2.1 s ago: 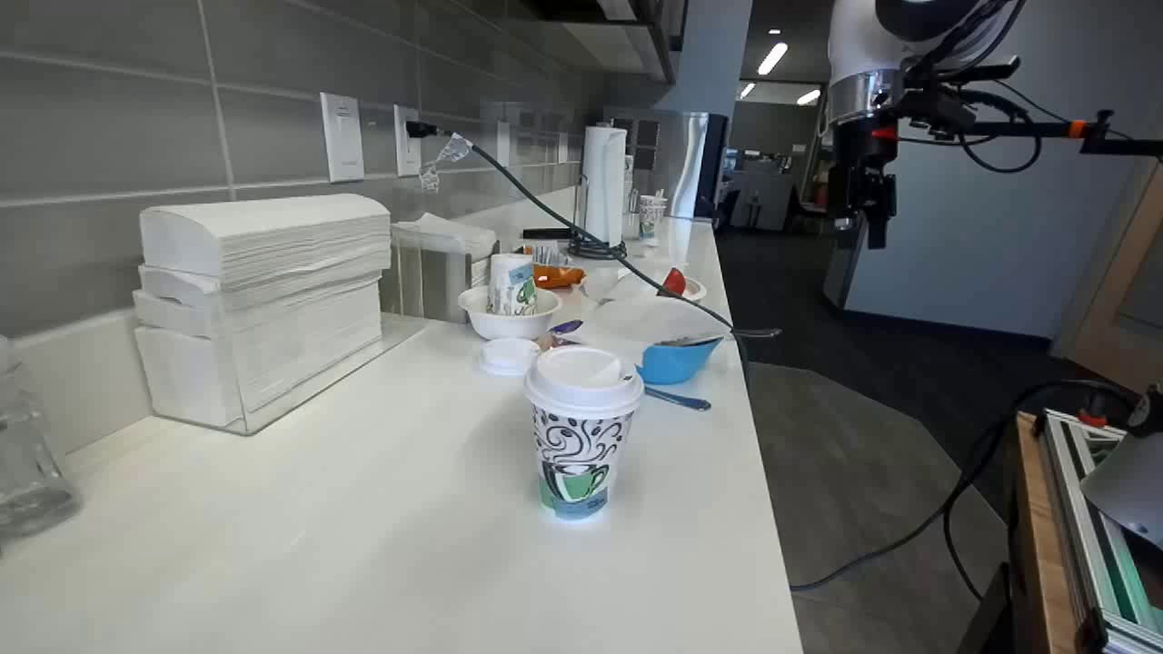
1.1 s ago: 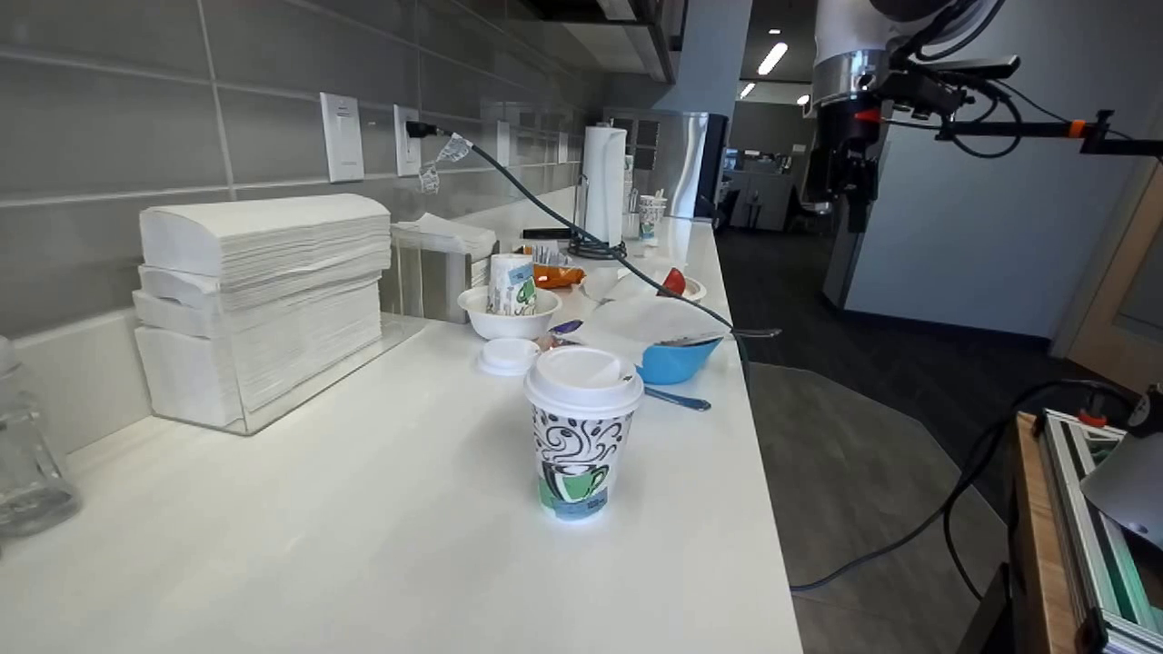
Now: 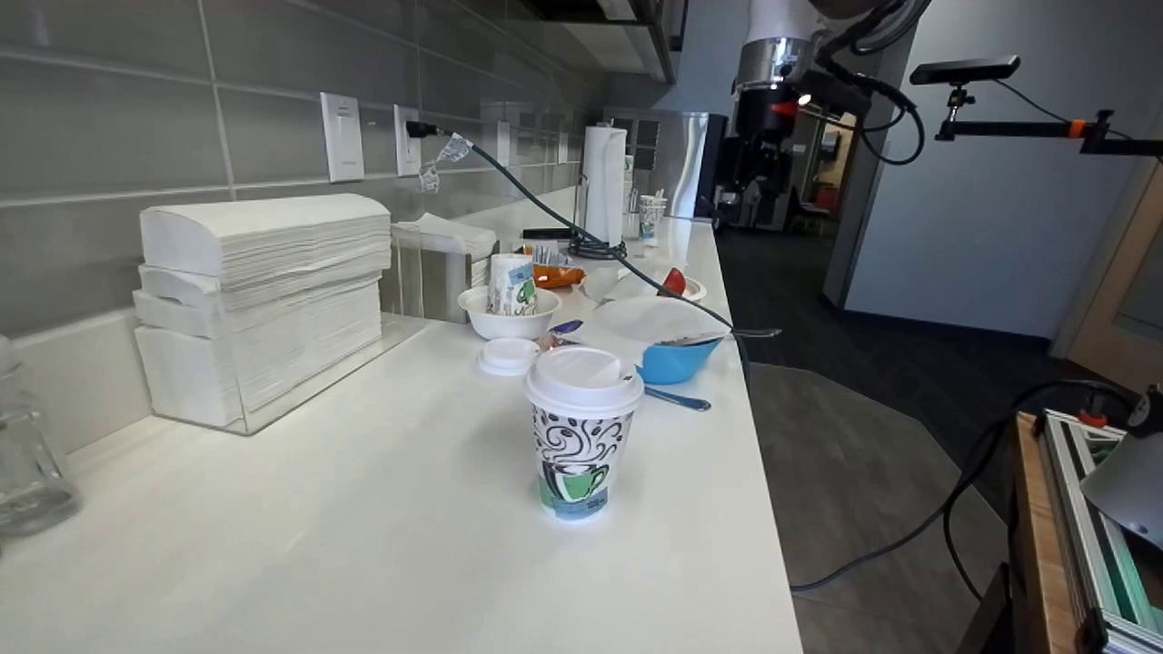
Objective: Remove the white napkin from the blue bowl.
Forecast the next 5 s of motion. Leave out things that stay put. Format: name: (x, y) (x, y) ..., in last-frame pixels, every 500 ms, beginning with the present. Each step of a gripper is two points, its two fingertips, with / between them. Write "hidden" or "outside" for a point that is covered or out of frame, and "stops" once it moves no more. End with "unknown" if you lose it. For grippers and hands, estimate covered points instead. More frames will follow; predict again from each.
white paper napkin: (643, 327) (643, 327) (643, 327) (643, 324) (642, 318) (651, 309) (654, 296) (652, 246) (647, 180) (632, 145) (615, 154)
gripper: (763, 225)/(733, 225) (711, 255)/(686, 257) (684, 290)/(665, 294) (682, 304)/(666, 307) (676, 315)/(667, 318) (668, 310)/(667, 310) (667, 283)/(666, 283) (657, 229)/(657, 229) (672, 125)/(671, 125) (651, 98)/(650, 98) (635, 87)/(634, 87)

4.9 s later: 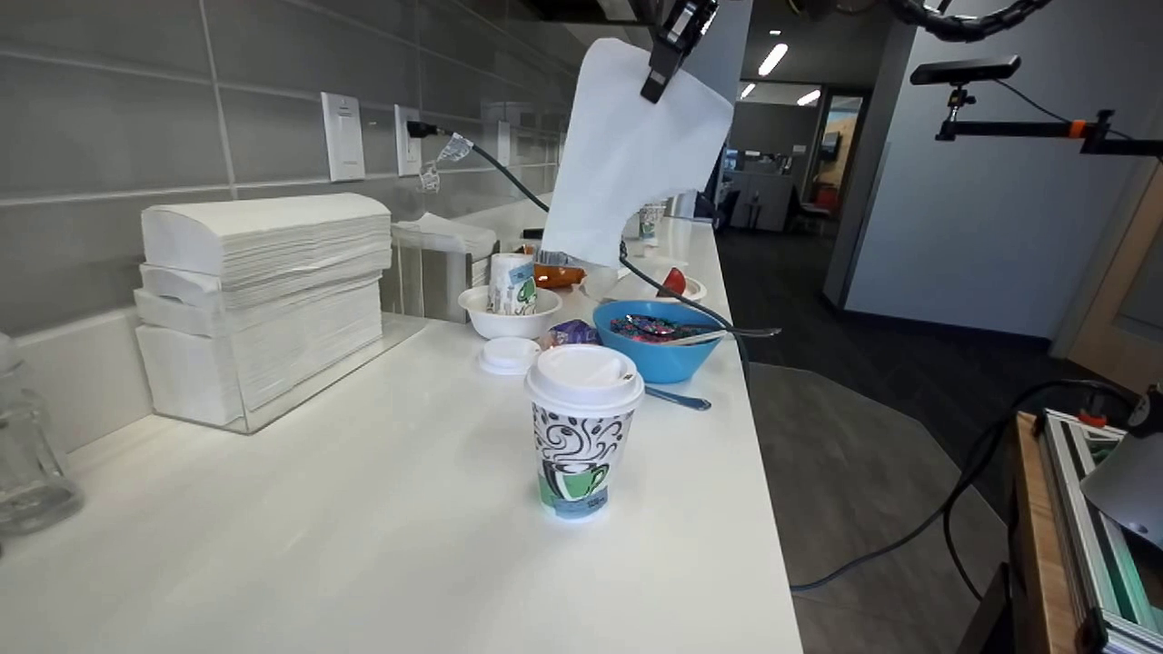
white paper napkin: (631, 145) (571, 177) (514, 214) (456, 244) (424, 297) (406, 365) (393, 414) stops
gripper: (649, 94)/(648, 95) (581, 107)/(580, 107) (516, 173)/(516, 174) (445, 202)/(444, 202) (378, 224)/(367, 235) (336, 143)/(296, 170) (314, 69)/(276, 95) (274, 95)/(245, 137) (299, 66)/(265, 98) (433, 94)/(381, 90) (693, 163)/(680, 178)

